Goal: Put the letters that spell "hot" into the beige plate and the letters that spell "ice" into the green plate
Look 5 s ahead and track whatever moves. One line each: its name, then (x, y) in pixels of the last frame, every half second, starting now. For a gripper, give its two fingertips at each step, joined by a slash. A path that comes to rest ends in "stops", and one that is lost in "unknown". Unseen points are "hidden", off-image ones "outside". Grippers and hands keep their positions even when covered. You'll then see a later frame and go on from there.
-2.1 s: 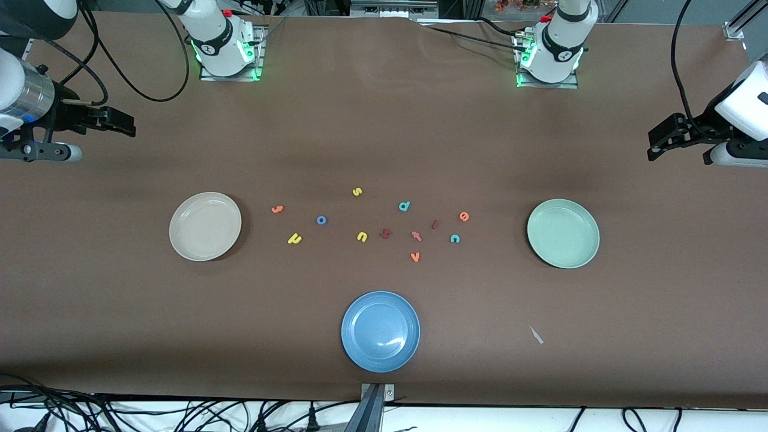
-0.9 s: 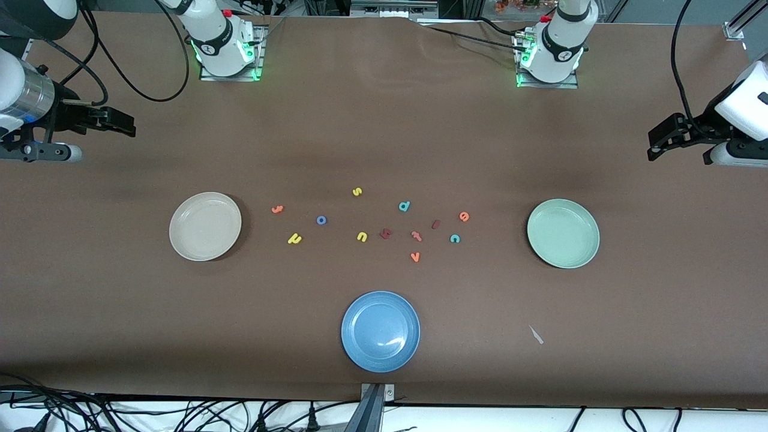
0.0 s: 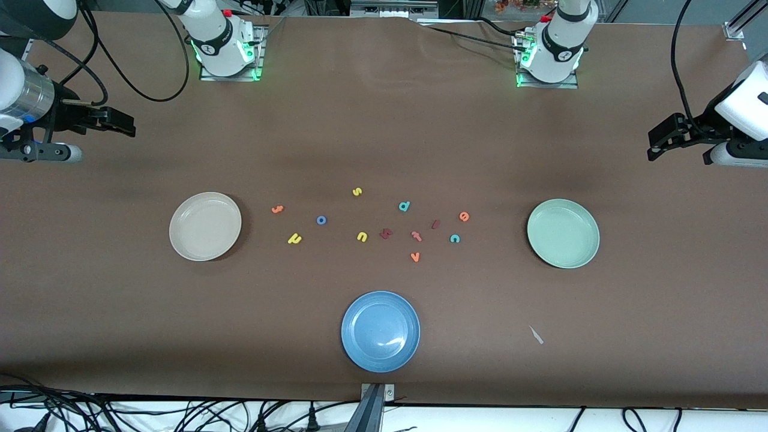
robot's right gripper: (89, 131)/(133, 133) (89, 131)/(133, 133) (89, 131)/(133, 133) (95, 130)/(139, 134) (173, 140)/(212, 150) (235, 179)/(265, 196) (256, 194)/(281, 214) (262, 197)/(283, 215) (263, 197)/(283, 214) (269, 198)/(286, 212) (272, 201)/(284, 212)

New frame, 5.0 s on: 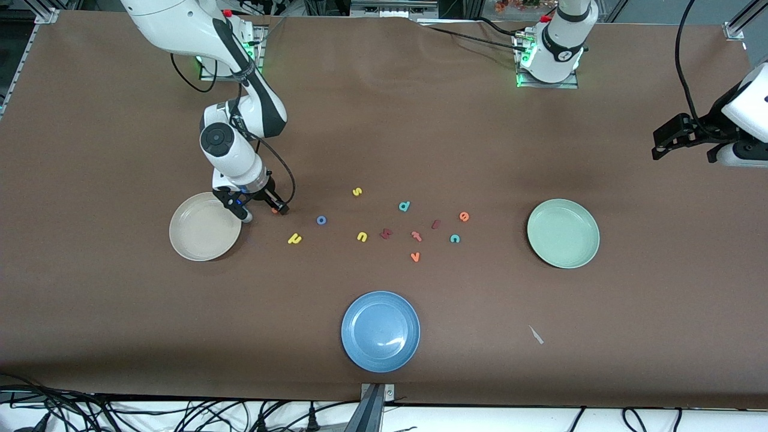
robot's right gripper: (272, 201)/(284, 212) (275, 205)/(283, 213) (279, 210)/(285, 215) (280, 212)/(285, 217) (283, 213)/(285, 216) (283, 214)/(286, 216) (283, 212)/(287, 216) (274, 208)/(291, 221) (264, 201)/(289, 216) (265, 203)/(289, 218) (268, 206)/(289, 218)

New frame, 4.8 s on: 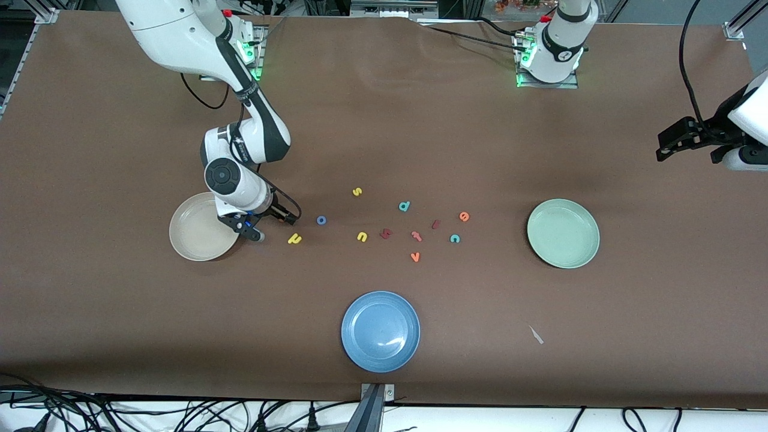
orange letter t: (277, 209) (277, 209) (277, 209) hidden hidden hidden hidden hidden (216, 218) stops
robot's left gripper: (660, 156)/(711, 158) (660, 156)/(711, 158) (660, 156)/(711, 158) (660, 156)/(711, 158) (660, 155)/(710, 157) (661, 154)/(711, 155) (661, 154)/(711, 155) (660, 154)/(710, 155) (607, 149)/(655, 157) (519, 176)/(558, 191) (463, 200)/(493, 216)
robot's right gripper: (266, 205)/(290, 219) (275, 211)/(285, 217) (278, 213)/(283, 216) (245, 215)/(251, 217) (209, 212)/(221, 215) (214, 218)/(243, 230) (263, 222)/(286, 242) (282, 223)/(303, 244) (284, 227)/(304, 247) (289, 232)/(302, 245) (291, 235)/(300, 244)

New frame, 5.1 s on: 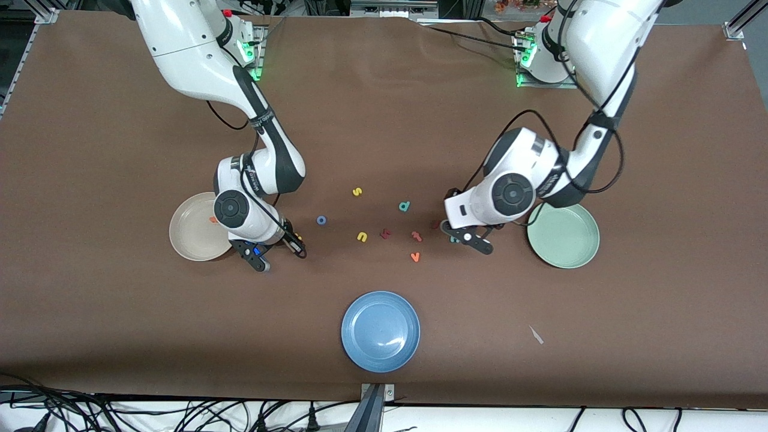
yellow letter h: (294, 239) (294, 239) hidden (205, 216) hidden hidden hidden (208, 208) stops
robot's left gripper: (455, 203)/(485, 219) (437, 201)/(464, 217) (449, 205)/(473, 218) (452, 210)/(472, 220) (470, 215)/(478, 219) (547, 221)/(555, 225) (534, 220)/(556, 232) (472, 201)/(502, 217) (442, 191)/(473, 201) (422, 201)/(452, 211) (420, 207)/(437, 214)
robot's right gripper: (292, 236)/(300, 244) (292, 239)/(298, 244) (259, 234)/(267, 238) (208, 216)/(217, 218) (197, 214)/(223, 217) (253, 209)/(282, 218) (286, 209)/(316, 217) (301, 213)/(331, 219) (304, 214)/(333, 220) (309, 216)/(328, 219) (314, 218)/(325, 221)

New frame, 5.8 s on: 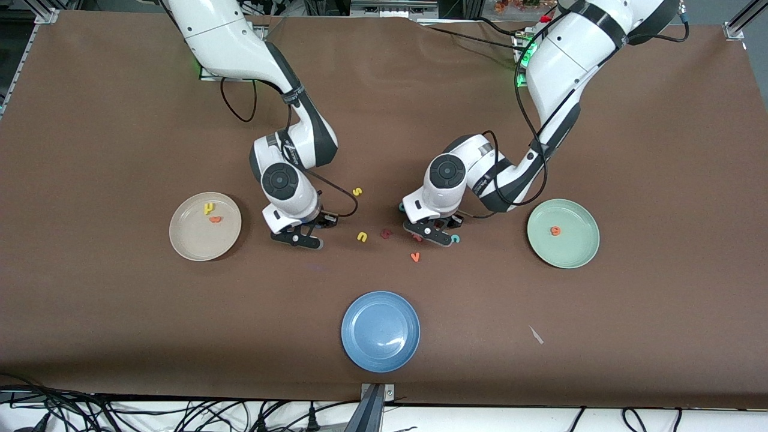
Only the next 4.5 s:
robot's left gripper: (430, 220)/(440, 224) (451, 224)/(453, 225) (512, 213)/(515, 214) (561, 225)/(565, 226) (521, 211)/(545, 221) (462, 209)/(494, 219) (439, 223)/(471, 228) (436, 227)/(466, 233) (443, 233)/(467, 238) (457, 240)/(465, 241)
robot's right gripper: (315, 222)/(323, 224) (256, 224)/(265, 225) (202, 214)/(214, 214) (193, 212)/(225, 217) (205, 208)/(237, 218) (191, 208)/(225, 215) (137, 181)/(177, 181) (100, 133)/(145, 132) (90, 136)/(135, 136) (96, 139)/(140, 139)

